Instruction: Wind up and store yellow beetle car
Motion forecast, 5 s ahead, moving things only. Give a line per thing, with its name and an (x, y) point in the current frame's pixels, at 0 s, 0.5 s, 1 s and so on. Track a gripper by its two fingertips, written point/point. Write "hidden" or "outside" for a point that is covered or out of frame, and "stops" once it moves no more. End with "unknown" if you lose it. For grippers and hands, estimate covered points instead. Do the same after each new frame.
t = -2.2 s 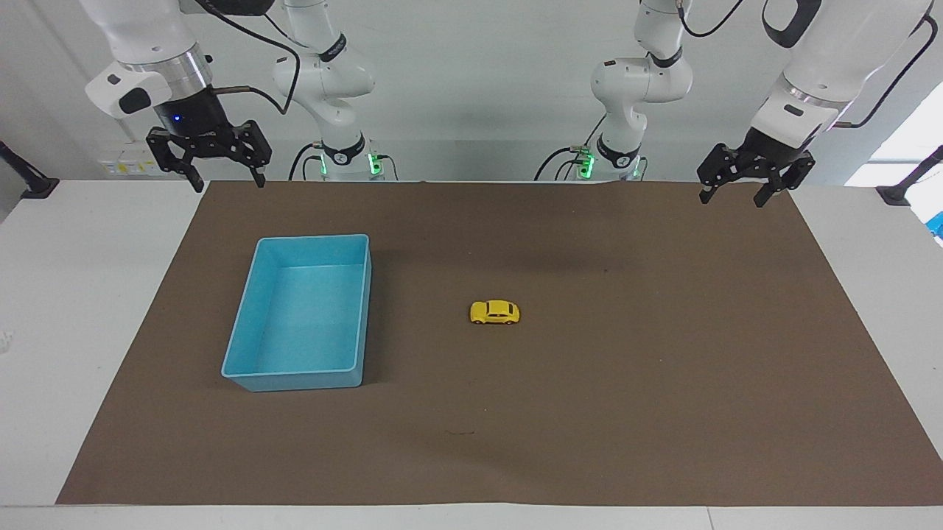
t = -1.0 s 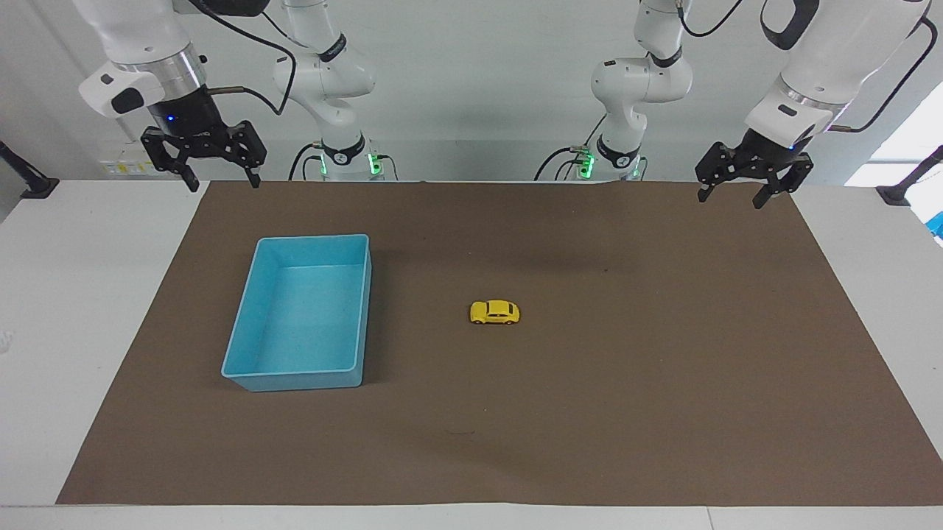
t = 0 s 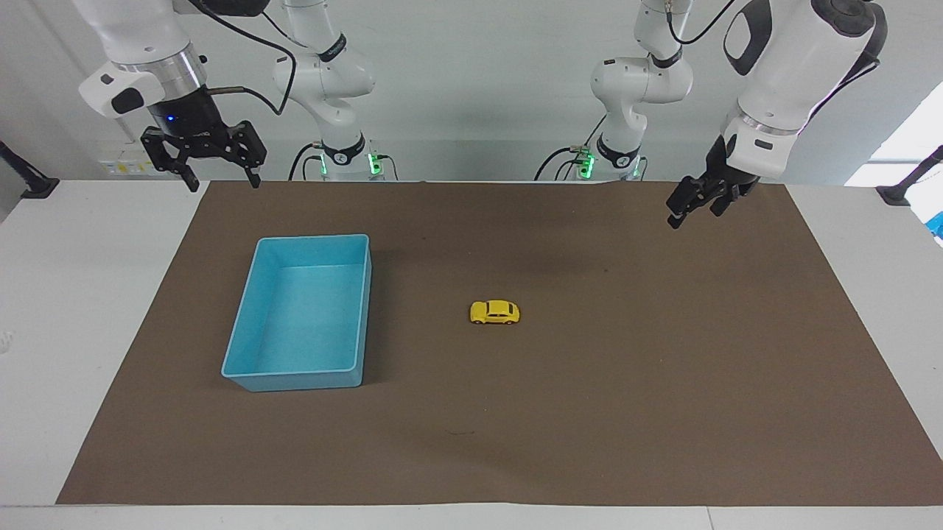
robot's left gripper: (675, 225)/(713, 212) (671, 243)/(679, 212) (632, 257)/(628, 221) (578, 283)/(573, 246) (537, 306)/(530, 269) (518, 322)/(510, 287) (501, 323)/(493, 289) (499, 326)/(491, 292) (498, 320)/(494, 304) (499, 319)/(496, 305) (510, 320)/(507, 306)

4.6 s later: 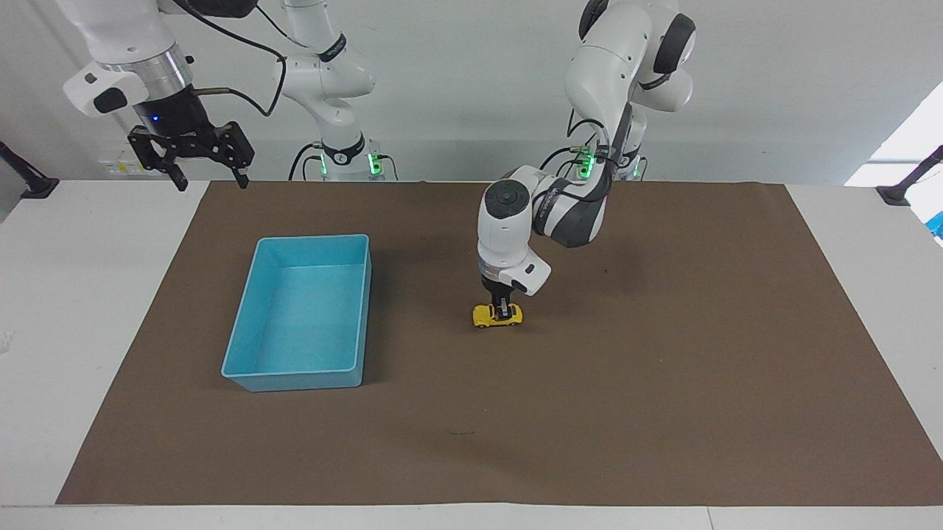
yellow beetle toy car: (498, 315) (513, 315) (528, 315) (543, 315) (525, 315) (448, 317) (393, 319) stops
robot's left gripper: (500, 319)/(497, 305) (512, 320)/(510, 306) (530, 320)/(528, 306) (546, 320)/(543, 306) (558, 327)/(553, 299) (580, 309)/(575, 273) (590, 313)/(587, 276) (622, 298)/(626, 263) (636, 281)/(661, 254) (670, 269)/(709, 251) (704, 247)/(750, 237)
robot's right gripper: (186, 187)/(242, 184) (186, 187)/(242, 184) (186, 187)/(242, 184) (186, 187)/(242, 184) (186, 186)/(243, 184) (188, 186)/(245, 184) (191, 186)/(248, 183) (208, 187)/(266, 180) (257, 190)/(311, 171) (276, 198)/(317, 168) (298, 214)/(318, 179)

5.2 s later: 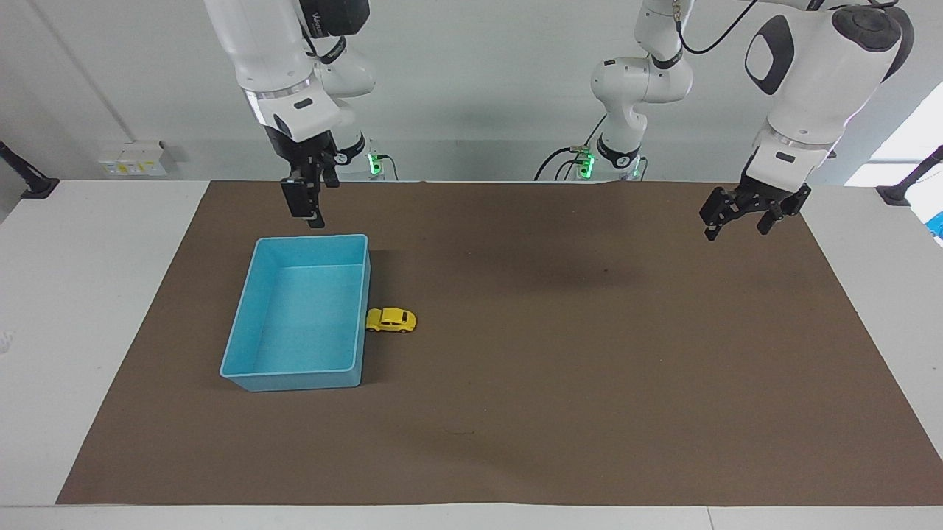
robot's left gripper: (713, 236)/(762, 230) (725, 205)/(777, 204) (724, 184)/(777, 184) stops
robot's right gripper: (319, 225)/(333, 188) (354, 257)/(361, 217) (369, 282)/(375, 241) (375, 290)/(378, 249) (378, 298)/(381, 257) (381, 305)/(384, 265) (384, 313)/(386, 275) (393, 325)/(395, 288) (395, 331)/(396, 295) stops

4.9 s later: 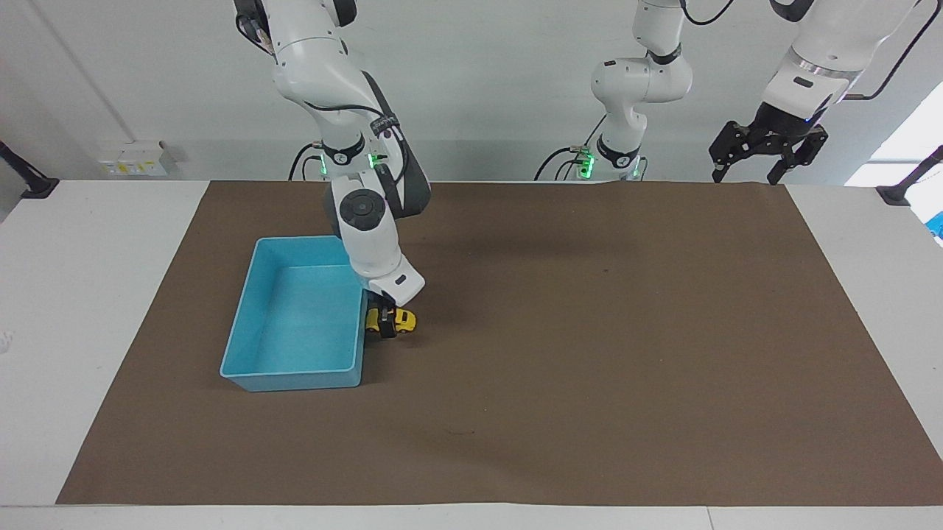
yellow beetle toy car: (390, 319) (390, 319) (390, 318) (394, 318) (399, 317) (397, 308) (381, 302) (346, 305) (316, 300) (302, 296) (301, 294)
robot's right gripper: (391, 334)/(391, 299) (392, 335)/(393, 301) (392, 331)/(393, 308) (395, 328)/(396, 311) (403, 328)/(404, 311) (399, 322)/(401, 305) (385, 310)/(388, 292) (348, 316)/(350, 297) (316, 312)/(319, 293) (302, 306)/(305, 288) (302, 305)/(306, 288)

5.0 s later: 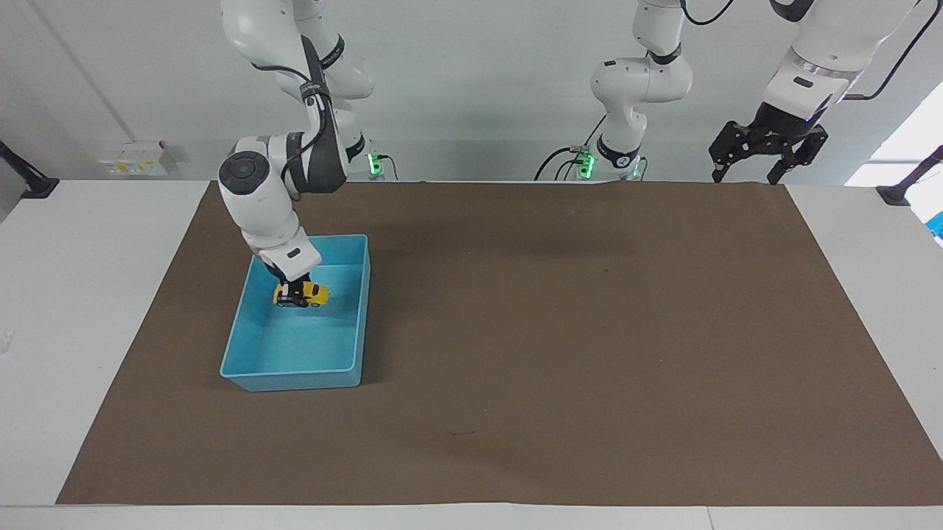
yellow beetle toy car: (301, 294) (308, 300) (311, 308) stops
robot's right gripper: (302, 305)/(306, 288) (309, 310)/(312, 293) (312, 317)/(315, 301) (311, 317)/(314, 301) (311, 321)/(315, 296) (309, 324)/(315, 291) (304, 326)/(311, 292) (293, 322)/(301, 286) (285, 315)/(295, 279) (279, 311)/(290, 273) (274, 301)/(286, 263)

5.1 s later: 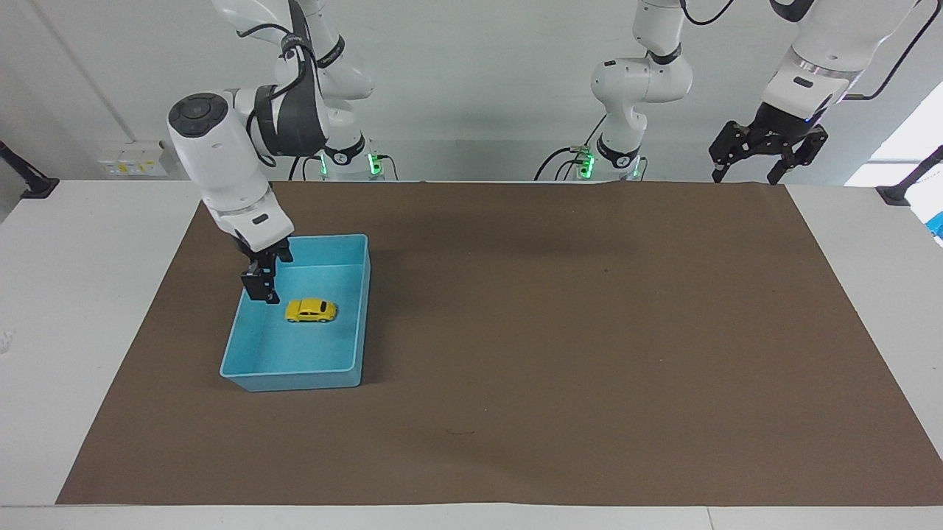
robot's right gripper: (274, 301)/(286, 263) (270, 289)/(284, 251) (246, 261)/(265, 225) (242, 251)/(269, 216) (230, 232)/(269, 200) (227, 209)/(276, 182) (207, 197)/(262, 180) (213, 181)/(267, 175) (202, 176)/(258, 176) (211, 175)/(266, 176) (212, 175)/(267, 176)

